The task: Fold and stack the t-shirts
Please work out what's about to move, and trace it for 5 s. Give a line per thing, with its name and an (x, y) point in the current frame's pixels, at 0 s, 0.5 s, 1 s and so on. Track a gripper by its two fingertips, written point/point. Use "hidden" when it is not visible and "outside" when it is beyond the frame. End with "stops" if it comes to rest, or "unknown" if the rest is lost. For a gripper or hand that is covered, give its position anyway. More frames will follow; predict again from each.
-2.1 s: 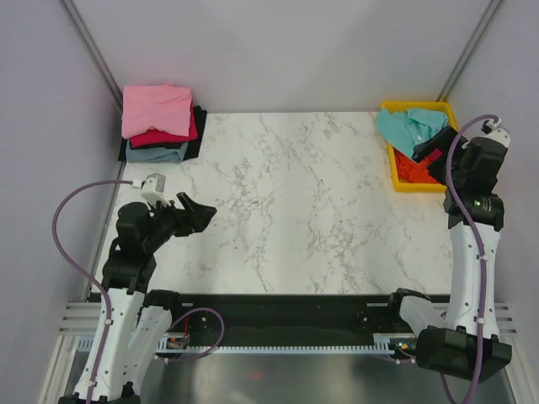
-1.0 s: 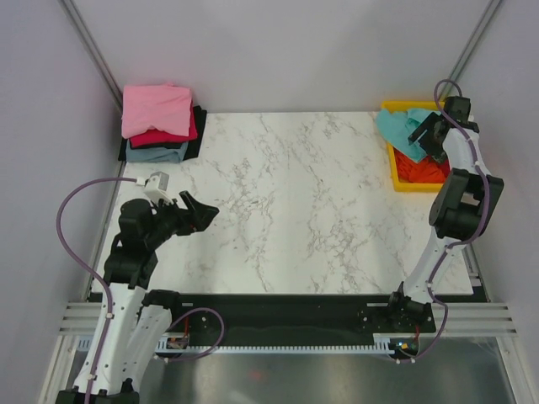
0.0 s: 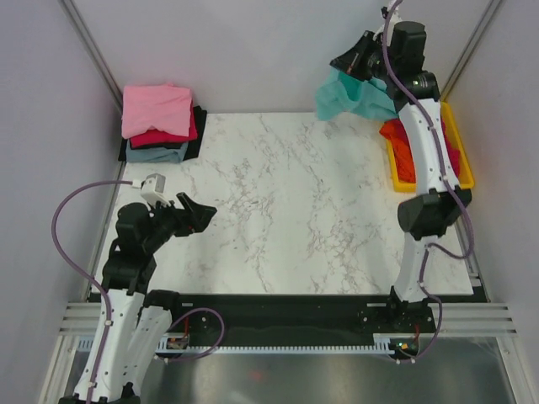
teal t-shirt: (357, 97) (322, 171) (292, 194) stops
robot's left gripper: (195, 211)/(214, 208) (191, 211)/(211, 207) (194, 212)/(212, 207) (205, 221)/(220, 214) (202, 217)/(217, 210) (195, 218)/(212, 210) (188, 195)/(203, 185) (197, 194)/(208, 185) (194, 183)/(202, 175) (197, 185)/(203, 178) (201, 180)/(201, 180)
robot's right gripper: (337, 61)/(337, 61) (371, 102)/(388, 114) (369, 164)/(393, 178) (340, 211)/(360, 219) (305, 222)/(323, 226) (308, 226)/(308, 226) (327, 224)/(327, 224) (331, 223)/(331, 223) (332, 224)/(332, 224) (336, 224)/(336, 224) (340, 222)/(340, 222)

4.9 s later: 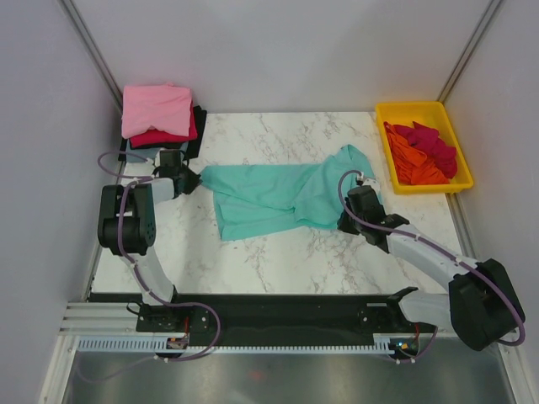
teal t-shirt: (291, 194) (274, 197) (310, 192) (278, 208) (267, 234) (267, 235) (267, 235) (283, 210) (291, 197) stops
robot's left gripper: (200, 181)/(200, 181) (185, 144)/(185, 144) (141, 144)/(141, 144) (159, 104)/(159, 104) (176, 174)/(196, 161) (177, 192)/(197, 180) (187, 194)/(204, 183) (205, 172)/(222, 163) (215, 151)/(231, 143) (193, 167)/(212, 158) (191, 256)/(201, 245)
robot's right gripper: (339, 222)/(339, 222) (359, 173)/(359, 173) (473, 163)/(473, 163) (388, 67)/(388, 67) (319, 128)/(345, 131) (316, 170)/(341, 176) (314, 169)/(336, 176) (329, 146)/(348, 156) (335, 132)/(354, 143) (338, 129)/(359, 140) (338, 182)/(362, 192)

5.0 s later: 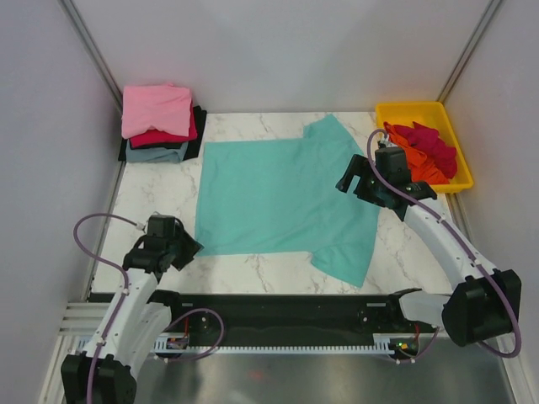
teal t-shirt: (291, 197) (291, 197) (291, 197) (291, 197) (292, 196) (292, 196) (292, 196) (290, 194) (287, 184) (292, 180) (292, 179)
robot's left gripper: (191, 256)/(201, 246) (192, 256)/(199, 248) (199, 249)/(202, 245) (200, 237)/(200, 237) (205, 228)/(205, 228) (209, 230)/(209, 230) (210, 229)/(210, 229) (210, 239)/(210, 239) (208, 229)/(208, 229) (205, 214)/(205, 214) (206, 213)/(206, 213)
robot's right gripper: (338, 185)/(363, 195) (341, 184)/(366, 193) (345, 190)/(371, 199) (337, 240)/(363, 250) (337, 269)/(359, 278) (345, 274)/(360, 283) (351, 276)/(351, 276) (349, 242)/(349, 242) (360, 204)/(360, 204) (357, 185)/(357, 185) (348, 175)/(348, 175)

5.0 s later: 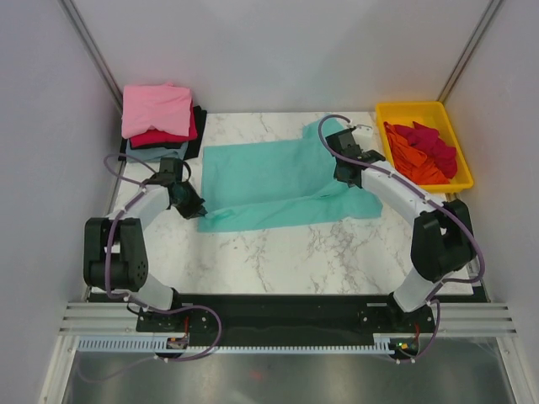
robot's left gripper: (206, 213)/(206, 213) (206, 212)/(206, 212) (188, 206)/(202, 193) (206, 191)/(217, 185) (212, 207)/(222, 202) (204, 188)/(213, 182) (197, 219)/(211, 209) (197, 228)/(209, 219) (199, 229)/(208, 221) (204, 221)/(204, 221) (198, 216)/(198, 216)
robot's right gripper: (348, 175)/(348, 175) (345, 174)/(345, 174) (336, 155)/(358, 160) (333, 164)/(352, 168) (335, 195)/(355, 200) (344, 196)/(364, 203) (363, 210)/(383, 219) (365, 209)/(375, 215) (369, 210)/(370, 211) (367, 209)/(367, 209) (375, 219)/(375, 219)

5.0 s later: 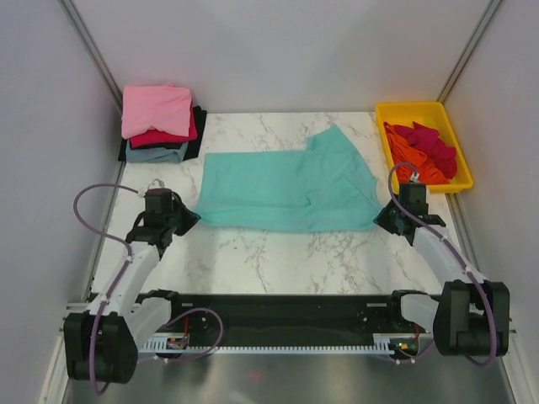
teal t-shirt: (293, 187) (294, 205) stops
robot's left gripper: (198, 217)/(198, 217) (190, 241)/(203, 226) (176, 218)/(194, 204) (179, 215)/(198, 205) (183, 215)/(201, 206) (186, 212)/(203, 203) (199, 164)/(210, 158) (202, 166)/(209, 162) (203, 168)/(208, 165) (203, 169)/(211, 165) (208, 169)/(209, 169)
robot's right gripper: (376, 221)/(376, 221) (371, 226)/(390, 245) (363, 184)/(385, 199) (337, 125)/(357, 130) (331, 140)/(345, 142) (337, 140)/(337, 140) (334, 147)/(334, 147) (335, 144)/(335, 144) (338, 143)/(338, 143) stops

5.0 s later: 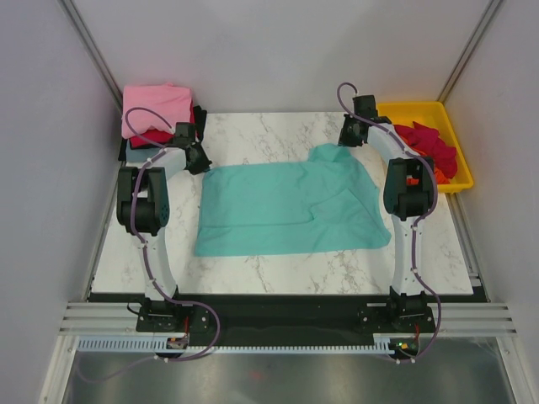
teal t-shirt: (294, 205) (294, 205) (294, 208) (293, 214) (292, 220) stops
robot's left gripper: (208, 169)/(208, 169) (208, 166)/(208, 166) (205, 172)/(205, 172) (201, 179)/(201, 179) (200, 190)/(200, 190) (192, 213)/(205, 206) (175, 203)/(193, 192) (173, 199)/(193, 193) (172, 203)/(193, 197) stops
robot's right gripper: (341, 144)/(341, 144) (340, 144)/(340, 144) (349, 153)/(349, 153) (360, 167)/(360, 167) (366, 194)/(366, 194) (368, 222)/(371, 223) (361, 213)/(378, 223) (345, 208)/(354, 211) (334, 220)/(342, 221) (337, 231)/(346, 233) (341, 214)/(349, 216)

